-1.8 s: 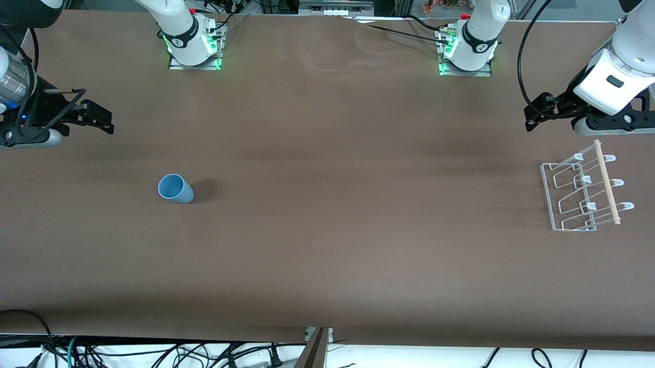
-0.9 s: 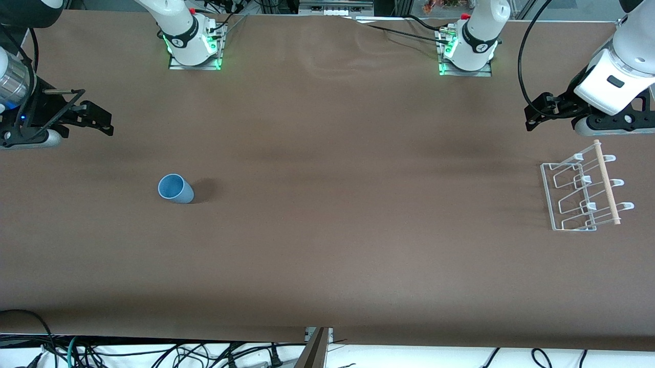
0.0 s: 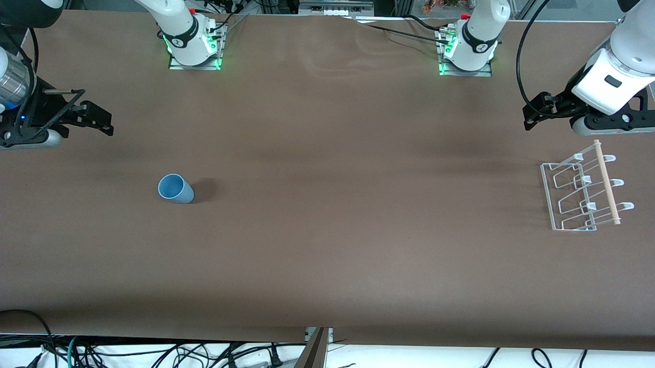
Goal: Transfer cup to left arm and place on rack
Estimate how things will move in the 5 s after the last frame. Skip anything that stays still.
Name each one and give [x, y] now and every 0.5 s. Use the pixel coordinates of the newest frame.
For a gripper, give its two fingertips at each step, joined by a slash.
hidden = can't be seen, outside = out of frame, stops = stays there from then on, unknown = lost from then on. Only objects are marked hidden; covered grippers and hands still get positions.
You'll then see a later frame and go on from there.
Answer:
blue cup: [176, 188] [176, 188] [176, 188] [176, 188] [176, 188] [176, 188] [177, 191] [187, 194] [239, 193] [316, 176] [364, 157]
robot's left gripper: [527, 126]/[569, 124] [527, 126]/[569, 124] [527, 125]/[569, 124] [527, 125]/[568, 123] [527, 125]/[568, 123] [527, 125]/[568, 123] [526, 125]/[568, 123] [525, 124]/[567, 122] [523, 124]/[565, 122] [516, 123]/[556, 121] [496, 124]/[533, 126]
robot's right gripper: [69, 134]/[110, 132] [69, 134]/[110, 132] [77, 143]/[116, 141] [114, 183]/[147, 182] [135, 189]/[165, 187] [144, 191]/[170, 190] [160, 196]/[173, 195] [166, 196]/[167, 196] [224, 191]/[226, 191] [303, 170]/[304, 171] [348, 147]/[348, 148]

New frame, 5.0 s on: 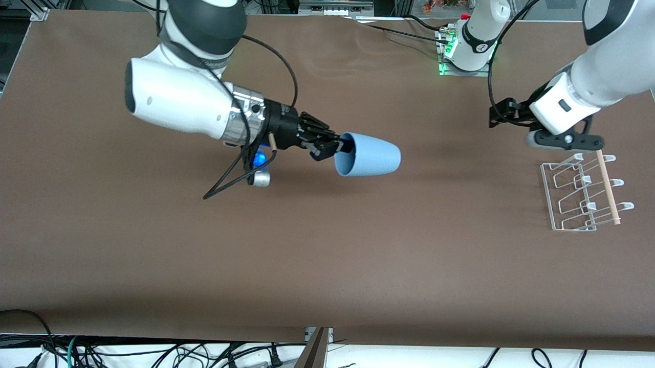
blue cup: [367, 155] [378, 155] [387, 155] [388, 155] [389, 155] [389, 155] [390, 155] [401, 154] [427, 155] [476, 165] [544, 177]
robot's left gripper: [492, 123]/[530, 127] [467, 104]/[492, 132] [433, 115]/[448, 153] [408, 143]/[424, 180] [395, 136]/[407, 174] [387, 149]/[393, 176] [387, 149]/[394, 177] [391, 145]/[396, 172] [425, 144]/[430, 170] [480, 153]/[487, 178] [561, 141]/[571, 167]
robot's right gripper: [350, 146]/[351, 147] [370, 141]/[371, 142] [372, 146]/[373, 147] [373, 146]/[374, 148] [374, 146]/[375, 148] [375, 147]/[375, 148] [374, 147]/[376, 150] [342, 148]/[354, 170] [251, 154]/[264, 182] [160, 147]/[176, 173] [104, 145]/[126, 164]

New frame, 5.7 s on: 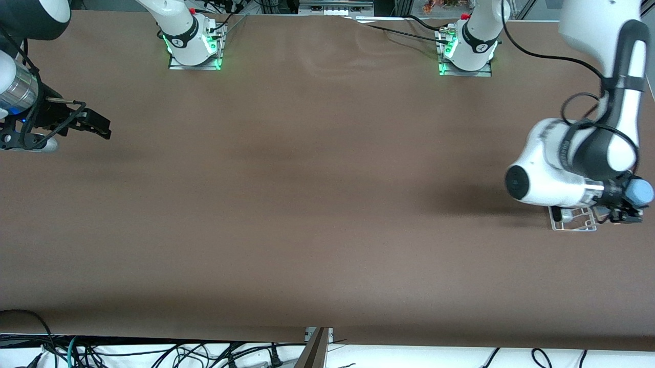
blue cup: [635, 193] [624, 186] [613, 169] [605, 165] [592, 170] [570, 184] hidden hidden hidden hidden [570, 184]
robot's left gripper: [641, 181]/[648, 206] [627, 174]/[634, 197] [618, 157]/[627, 178] [611, 154]/[621, 174] [606, 156]/[618, 175] [603, 154]/[618, 180] [585, 154]/[616, 174] [545, 157]/[583, 165] [543, 151]/[586, 159] [532, 163]/[575, 170] [542, 150]/[583, 154]

